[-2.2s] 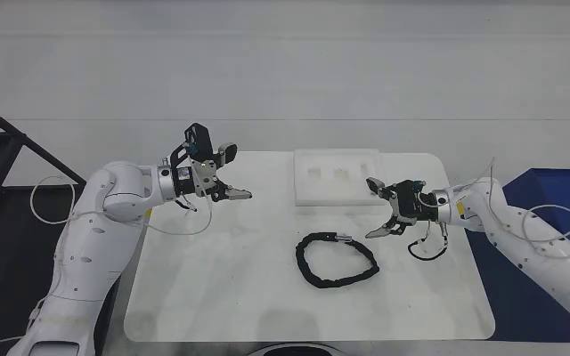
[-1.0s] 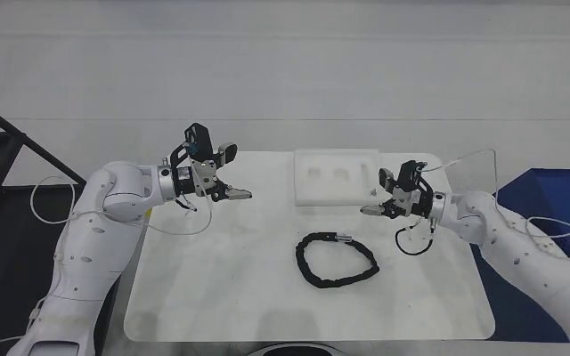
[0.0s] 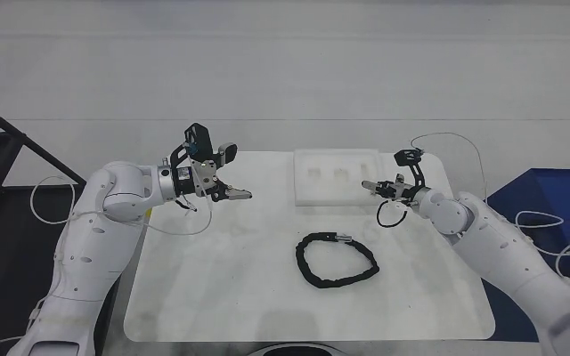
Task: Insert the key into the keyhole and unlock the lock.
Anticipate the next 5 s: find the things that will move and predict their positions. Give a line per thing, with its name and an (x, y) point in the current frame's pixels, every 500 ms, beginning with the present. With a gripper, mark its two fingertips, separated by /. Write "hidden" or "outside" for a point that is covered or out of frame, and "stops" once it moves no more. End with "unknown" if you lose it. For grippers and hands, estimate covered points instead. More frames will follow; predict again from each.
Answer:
robot's right gripper: (361, 184)/(392, 180) (360, 186)/(393, 184) (358, 191)/(392, 190) (355, 191)/(387, 189) (359, 190)/(377, 189) (364, 191)/(376, 191) (367, 193)/(376, 194) (371, 194)/(373, 194) (372, 189)/(373, 189) (376, 189)/(376, 190) (365, 198)/(365, 198)

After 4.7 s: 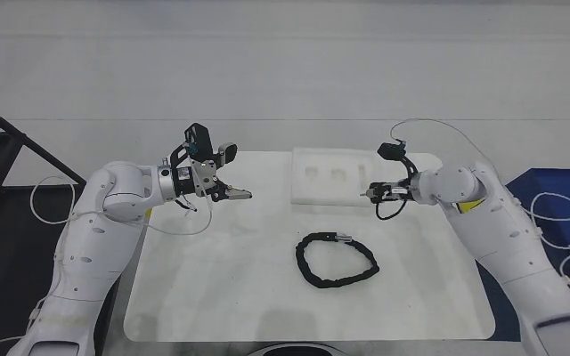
silver key: (368, 195) (375, 196) (379, 196) stops
robot's left gripper: (234, 148)/(250, 197) (235, 148)/(250, 197) (235, 148)/(250, 197) (235, 148)/(250, 197) (267, 174)/(275, 223) (306, 195)/(307, 242) (317, 209)/(312, 255) (317, 209)/(312, 255) (337, 213)/(327, 263) (338, 213)/(327, 260) (339, 214)/(332, 260)
robot's right gripper: (366, 194)/(367, 194) (373, 201)/(374, 201) (381, 195)/(381, 195) stops

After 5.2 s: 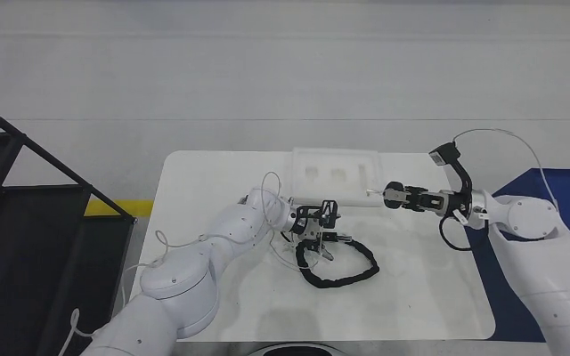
silver key: (380, 193) (379, 198) (380, 202) stops
robot's left gripper: (338, 215)/(331, 260) (341, 222)/(336, 253) (343, 224)/(339, 253) (344, 225)/(339, 253) (342, 217)/(335, 259) (342, 215)/(334, 260) (341, 213)/(337, 259) (343, 211)/(339, 256) (342, 219)/(339, 252) (343, 228)/(341, 247) (347, 233)/(347, 235)
robot's right gripper: (382, 194)/(382, 194) (381, 199)/(381, 199) (382, 203)/(382, 203) stops

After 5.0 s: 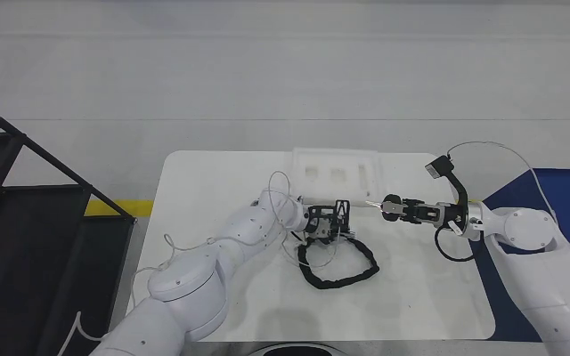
black chain lock: (338, 259) (336, 255) (332, 244) (332, 231) (336, 220) (335, 224) (337, 233) (346, 225) (347, 228) (349, 229) (351, 225)
silver key: (379, 206) (379, 206) (380, 219) (383, 229) (387, 231) (388, 231) (390, 233) (389, 228) stops
robot's left gripper: (347, 233)/(347, 235) (346, 225)/(346, 227) (337, 215)/(337, 218) (350, 203)/(350, 206) (353, 207)/(353, 211) (354, 209)/(353, 212) (360, 212)/(360, 215) (366, 212)/(365, 215) (369, 215)/(368, 218) stops
robot's right gripper: (380, 206)/(380, 206) (380, 206)/(380, 206) (381, 217)/(381, 217) (384, 237)/(384, 237) (387, 232)/(387, 232) (388, 231)/(388, 230) (389, 236)/(389, 236) (389, 231)/(389, 231) stops

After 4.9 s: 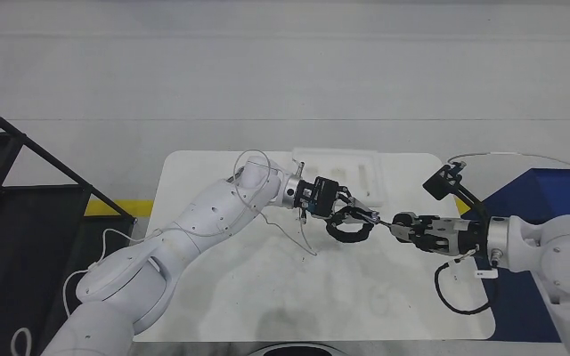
black chain lock: (352, 224) (350, 228) (352, 229) (345, 222) (337, 222) (335, 224) (333, 228) (330, 233) (327, 233) (325, 237) (313, 238)
silver key: (388, 225) (387, 224) (389, 221) (383, 206) (375, 203) (373, 212) (372, 215) (369, 217) (367, 221) (365, 220) (342, 216)
robot's left gripper: (372, 214)/(371, 217) (374, 215)/(373, 218) (375, 213)/(374, 216) (363, 196)/(362, 200) (358, 199)/(357, 202) (357, 208)/(356, 211) (356, 211)/(355, 214) (351, 210)/(351, 213) (349, 210)/(348, 213) (348, 212)/(348, 215) (325, 209)/(325, 211)
robot's right gripper: (389, 229)/(389, 228) (386, 226)/(386, 226) (379, 229)/(393, 215) (387, 267)/(401, 206) (386, 265)/(399, 204) (387, 253)/(397, 183) (375, 236)/(385, 182) (368, 223)/(371, 204) (360, 220)/(360, 220) (359, 220)/(359, 220) (376, 239)/(388, 185)

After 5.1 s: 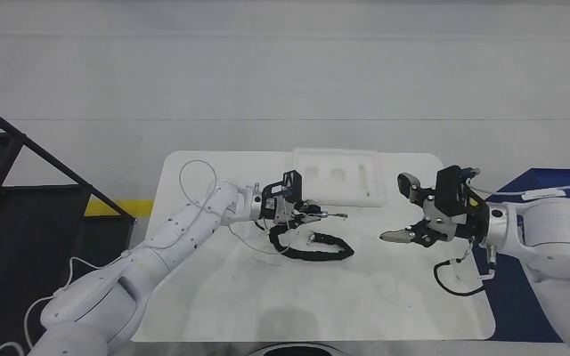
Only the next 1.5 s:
silver key: (337, 215) (316, 236) (312, 250) (313, 253)
robot's left gripper: (320, 211)/(321, 214) (314, 222)/(316, 239) (293, 157)/(297, 206) (245, 128)/(251, 188)
robot's right gripper: (382, 242)/(394, 182) (383, 239)/(394, 181) (381, 222)/(388, 170) (396, 194)/(401, 142)

